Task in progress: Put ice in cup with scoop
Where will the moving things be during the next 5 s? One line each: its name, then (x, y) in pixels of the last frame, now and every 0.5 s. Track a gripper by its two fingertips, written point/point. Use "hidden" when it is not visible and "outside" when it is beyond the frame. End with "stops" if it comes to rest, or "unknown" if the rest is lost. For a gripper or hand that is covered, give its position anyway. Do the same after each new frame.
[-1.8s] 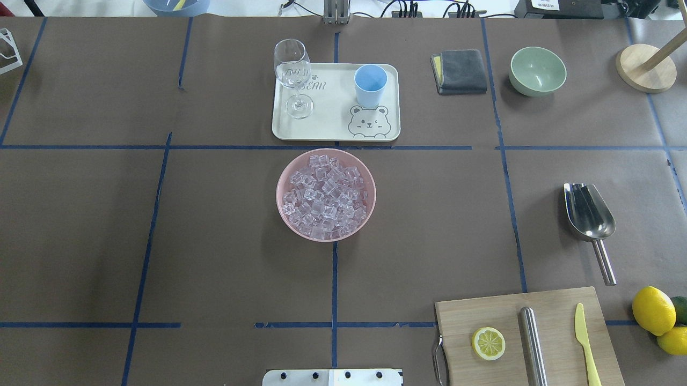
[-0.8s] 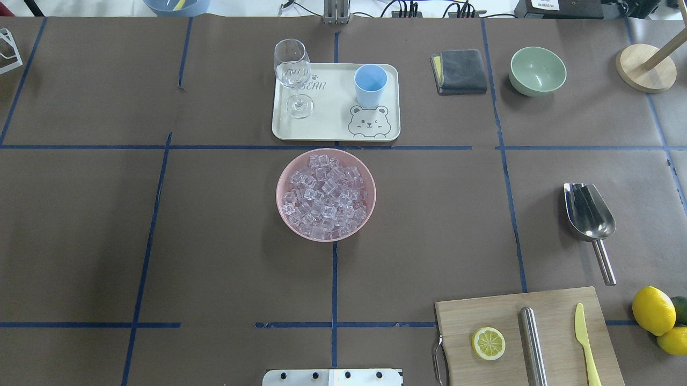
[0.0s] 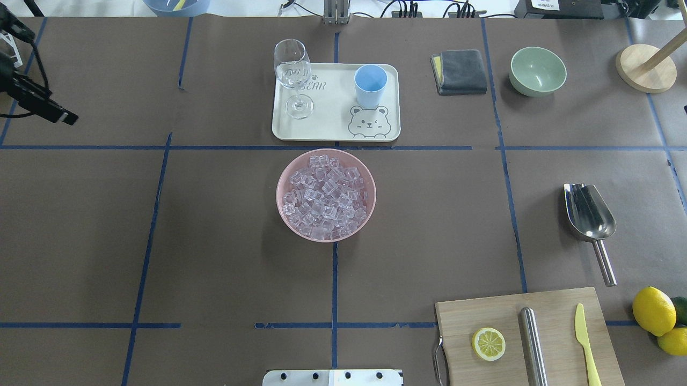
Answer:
metal scoop: (589, 220) (589, 220) (589, 220) (589, 220) (589, 220) (589, 220) (589, 220) (589, 220) (588, 210) (586, 192) (596, 147)
robot's left gripper: (49, 97)/(73, 120) (138, 107)/(150, 138) (182, 125)/(187, 160) (192, 128)/(194, 164) (197, 130)/(198, 167) (203, 137)/(203, 173) (204, 137)/(205, 174) (205, 139)/(206, 176) (205, 140)/(206, 176) (206, 138)/(207, 175) (208, 134)/(209, 172)
robot's right gripper: (685, 113)/outside (648, 133)/(685, 129) (631, 155)/(668, 153) (609, 186)/(647, 186) (595, 226)/(636, 226) (581, 253)/(621, 251) (582, 261)/(618, 259) (584, 263)/(613, 261) (589, 263)/(604, 262) (586, 248)/(595, 248) (607, 192)/(615, 187)

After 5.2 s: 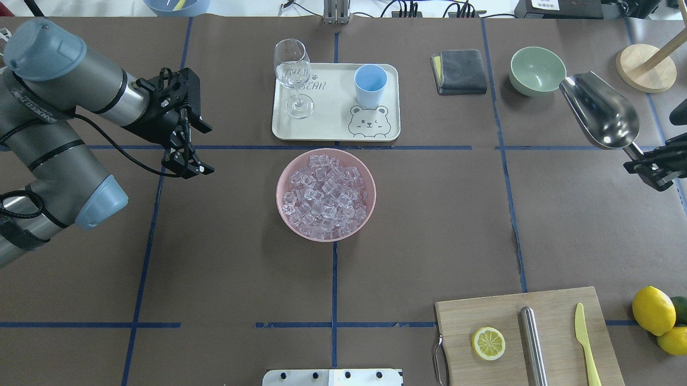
metal scoop: (605, 117) (601, 111) (570, 123) (541, 126) (495, 147) (468, 145) (443, 158) (417, 171) (387, 179) (380, 188) (379, 188)
robot's left gripper: (209, 134)/(210, 171) (209, 133)/(211, 170) (209, 133)/(210, 171) (209, 133)/(211, 170) (223, 148)/(223, 185) (241, 176)/(240, 213) (259, 192)/(257, 229) (266, 193)/(264, 229) (269, 194)/(267, 230) (272, 193)/(270, 230) (275, 193)/(273, 229)
robot's right gripper: (625, 169)/(632, 162) (617, 153)/(624, 146) (606, 160)/(612, 151) (583, 158)/(588, 148) (539, 173)/(543, 163) (520, 164)/(522, 153) (482, 178)/(484, 167) (465, 175)/(466, 164) (446, 180)/(447, 169) (438, 191)/(438, 180) (439, 192)/(439, 181)

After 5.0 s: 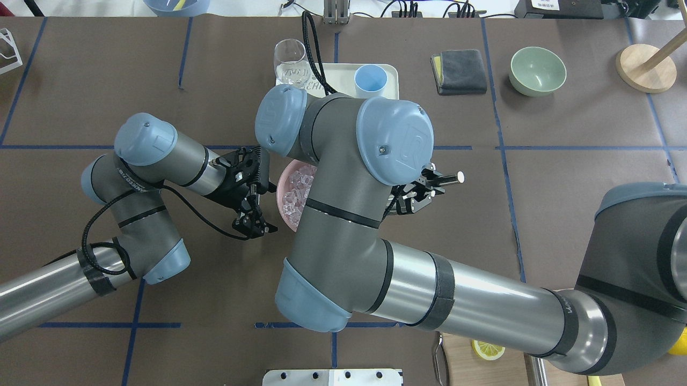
metal scoop: (379, 189) (374, 184) (368, 186) (365, 193) (365, 193) (361, 192) (359, 192) (356, 192) hidden hidden (361, 195)
robot's left gripper: (275, 193)/(273, 229) (274, 193)/(272, 229) (274, 193)/(272, 229) (274, 193)/(272, 229) (274, 193)/(272, 229) (273, 193)/(271, 229) (273, 193)/(271, 229) (272, 191)/(270, 227) (269, 186)/(267, 222) (266, 182)/(264, 218) (264, 178)/(262, 214)
robot's right gripper: (439, 192)/(439, 181) (435, 183)/(434, 171) (424, 185)/(423, 173) (422, 197)/(420, 186) (420, 196)/(418, 185) (415, 195)/(413, 184) (411, 194)/(409, 184) (403, 194)/(401, 183) (405, 192)/(404, 182) stops

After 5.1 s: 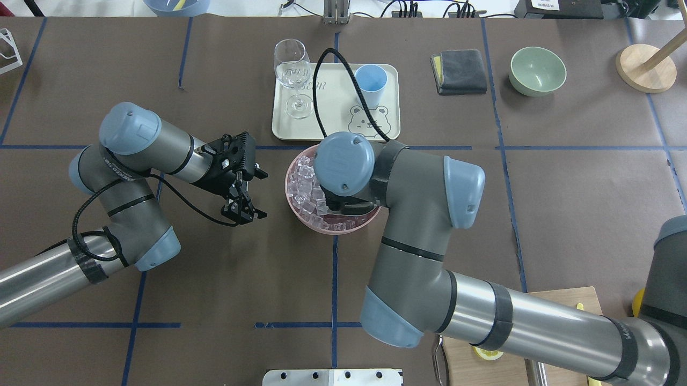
metal scoop: (361, 195) (362, 195) (359, 194) (352, 188) (359, 168) (380, 137) (431, 91) (447, 77) (434, 76) (416, 76) (405, 75)
clear ice cubes: (331, 195) (333, 195) (333, 196) (333, 191) (343, 171) (366, 138) (416, 89) (433, 75) (421, 74) (403, 74) (390, 75)
robot's left gripper: (263, 176)/(262, 212) (261, 172)/(260, 208) (257, 167)/(257, 203) (255, 164)/(255, 200) (249, 163)/(249, 199) (207, 135)/(212, 170) (135, 90)/(151, 124) (30, 57)/(59, 88) outside outside outside
robot's right gripper: (409, 192)/(408, 183) (407, 196)/(407, 186) (401, 200)/(400, 190) (395, 200)/(395, 191) (400, 185)/(400, 175) (426, 158)/(427, 148) (471, 125)/(476, 115) (480, 118)/(486, 111) (462, 113)/(469, 107) (443, 117)/(450, 112) (429, 116)/(436, 110)

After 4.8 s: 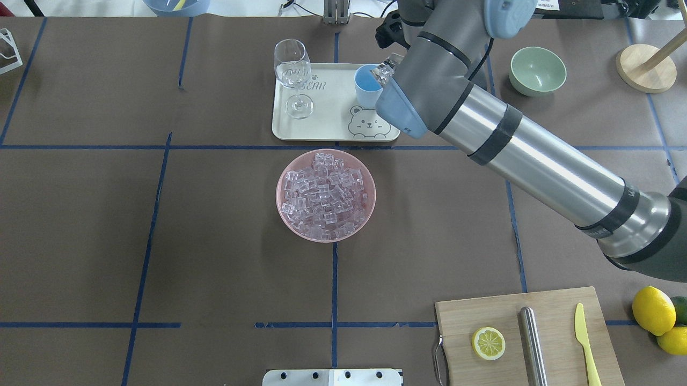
metal scoop: (405, 75) hidden hidden hidden hidden hidden hidden hidden (582, 75) (620, 111) (630, 140)
clear ice cubes: (390, 75) hidden hidden hidden hidden hidden hidden (370, 85) stops
robot's right gripper: (434, 118)/(442, 112) (426, 115)/(434, 109) (424, 117)/(433, 111) (423, 117)/(432, 112) (421, 118)/(430, 112) (420, 118)/(429, 113) (438, 111)/(448, 106) (519, 103)/(530, 98) (607, 127)/(619, 124) (640, 166)/(649, 163) (639, 186)/(649, 184)

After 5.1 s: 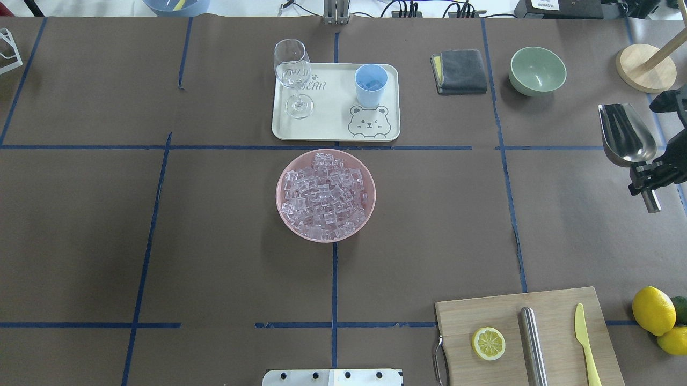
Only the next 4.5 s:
metal scoop: (629, 145) (592, 179) (581, 194) (579, 202) (579, 209) stops
robot's right gripper: (630, 192)/(640, 191) (591, 223)/(600, 223) (584, 238)/(593, 238) (582, 246)/(591, 245) (582, 253)/(592, 253) (575, 252)/(599, 251) (581, 209)/(623, 209) (640, 168)/(681, 162) outside outside

